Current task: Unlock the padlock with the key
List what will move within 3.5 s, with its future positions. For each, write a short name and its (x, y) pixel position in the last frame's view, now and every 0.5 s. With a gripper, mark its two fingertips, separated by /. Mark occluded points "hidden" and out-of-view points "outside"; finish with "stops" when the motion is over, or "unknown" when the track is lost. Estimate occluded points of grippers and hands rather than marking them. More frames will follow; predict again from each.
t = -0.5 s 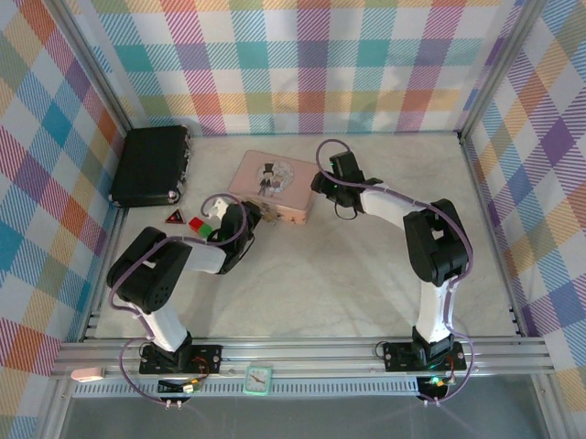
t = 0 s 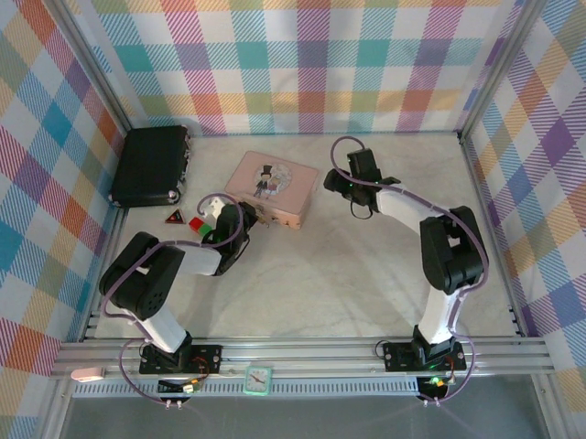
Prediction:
small brass padlock with key: (262, 217) (271, 249) (281, 282) (288, 287) stops
robot's left gripper: (248, 205)/(248, 205) (254, 207)/(254, 207) (282, 263)/(283, 263) (285, 269)/(298, 268) (234, 223)/(265, 219) (172, 221)/(203, 212) (167, 229)/(195, 220) (181, 220)/(209, 215)
robot's right gripper: (331, 181)/(351, 191) (336, 204)/(362, 207) (352, 217)/(381, 219) (357, 219)/(387, 220) (388, 216)/(418, 218) (391, 216)/(421, 218) (390, 209)/(420, 210) (390, 208)/(420, 209)

